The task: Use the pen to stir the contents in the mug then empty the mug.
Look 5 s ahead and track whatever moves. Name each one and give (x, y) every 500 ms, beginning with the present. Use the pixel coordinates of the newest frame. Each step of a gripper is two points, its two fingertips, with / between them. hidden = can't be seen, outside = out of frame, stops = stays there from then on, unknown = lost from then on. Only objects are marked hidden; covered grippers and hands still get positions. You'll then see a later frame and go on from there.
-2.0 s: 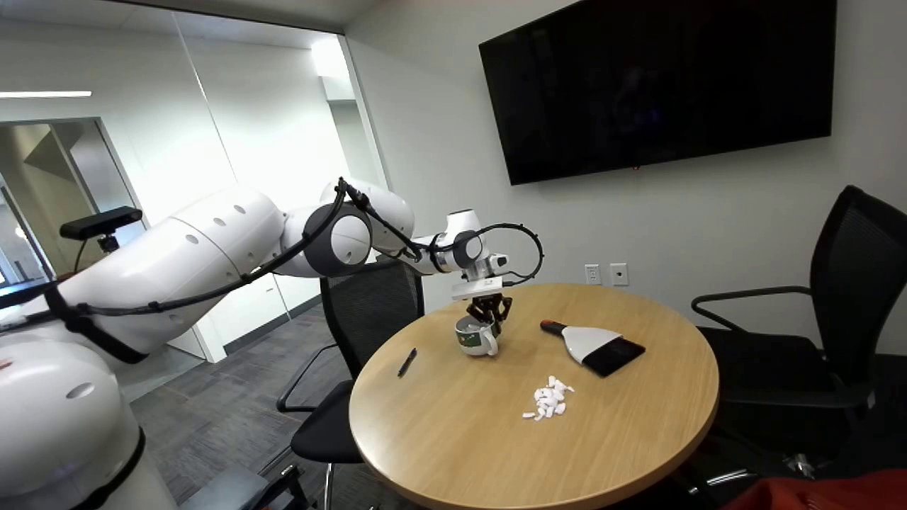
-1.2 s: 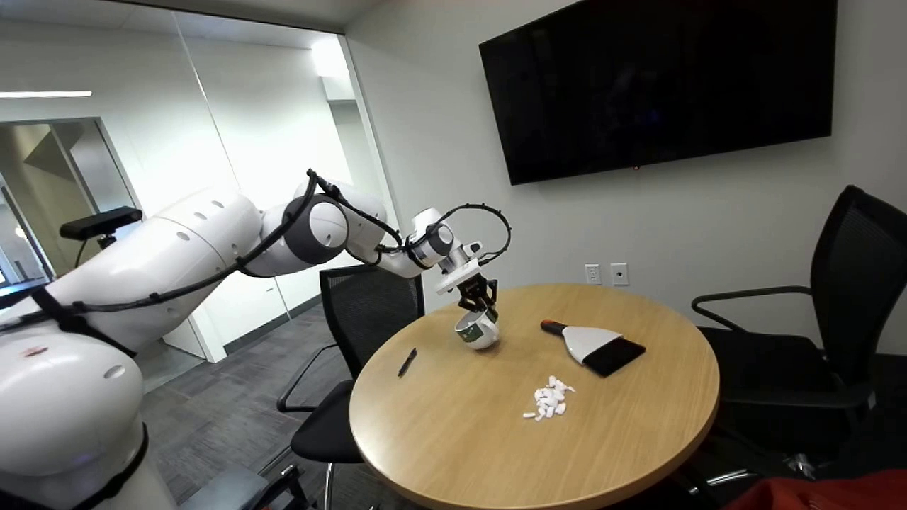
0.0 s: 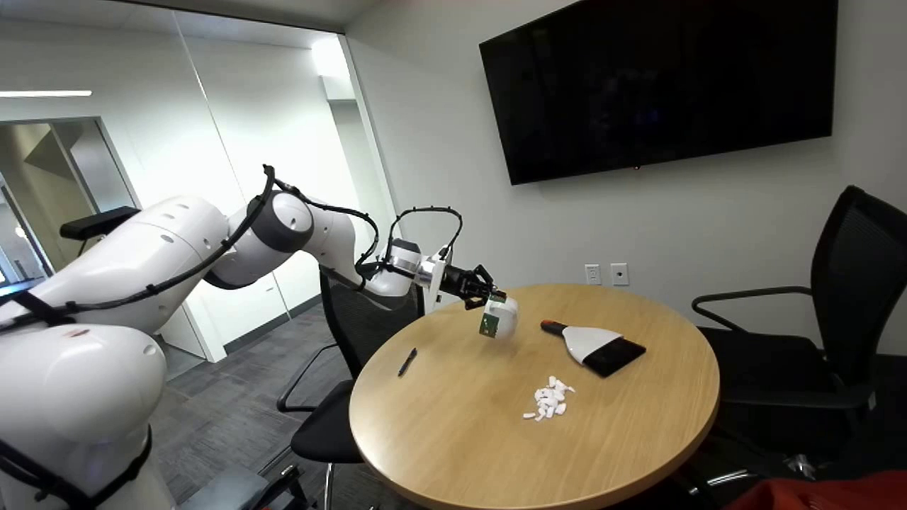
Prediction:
white and green mug: (497, 317) (499, 312) (500, 317) (490, 316) (485, 307) (485, 302) (488, 299) (493, 300) (498, 303) (496, 302) (490, 303)
gripper: (504, 296)/(503, 299) (499, 287)/(499, 291) (501, 294)/(501, 298) (487, 293)/(488, 297) (477, 282)/(478, 286) (477, 279)/(479, 283) (478, 275)/(480, 278) (486, 279)/(488, 283) (495, 280)/(495, 284) stops

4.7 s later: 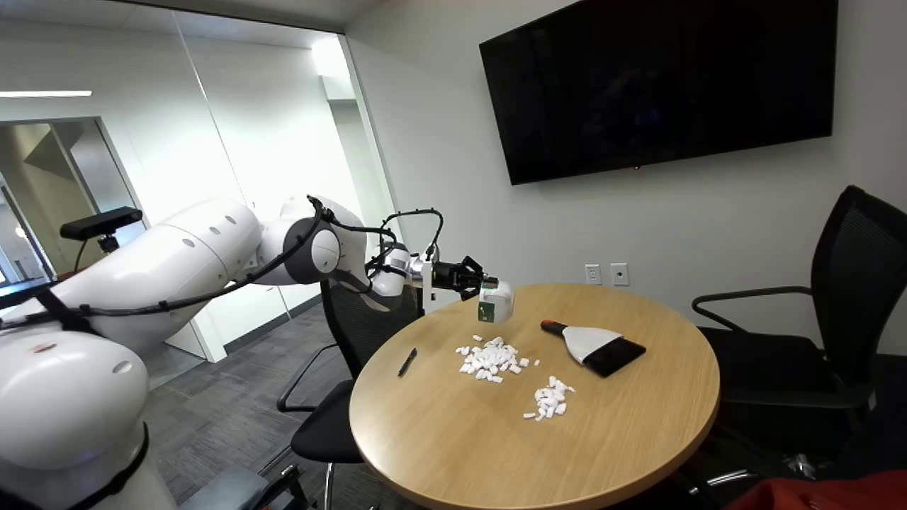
white and green mug: (495, 302) (485, 304) (472, 308) (456, 315) (443, 322) (438, 323) (419, 324) stops
gripper: (496, 282)/(496, 285) (490, 287)/(489, 290) (480, 293)/(479, 295) (467, 302)/(466, 304) (455, 311)/(453, 312) (454, 311)/(452, 312) (437, 317)/(434, 318) (432, 321)/(429, 322) (434, 326)/(428, 328) (438, 317)/(418, 322) (434, 293)/(410, 303)

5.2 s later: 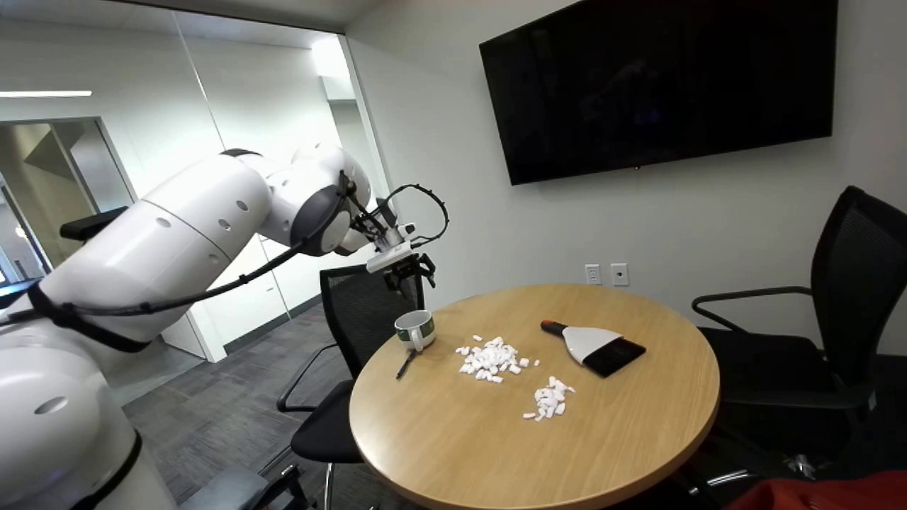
gripper: (433, 287)/(408, 298) (445, 280)/(417, 291) (455, 278)/(426, 290) (464, 278)/(435, 293) (494, 269)/(466, 288) (503, 265)/(477, 287) (540, 260)/(517, 283) (550, 279)/(528, 298) (550, 279)/(528, 299) (554, 285)/(531, 305) (555, 297)/(534, 316)

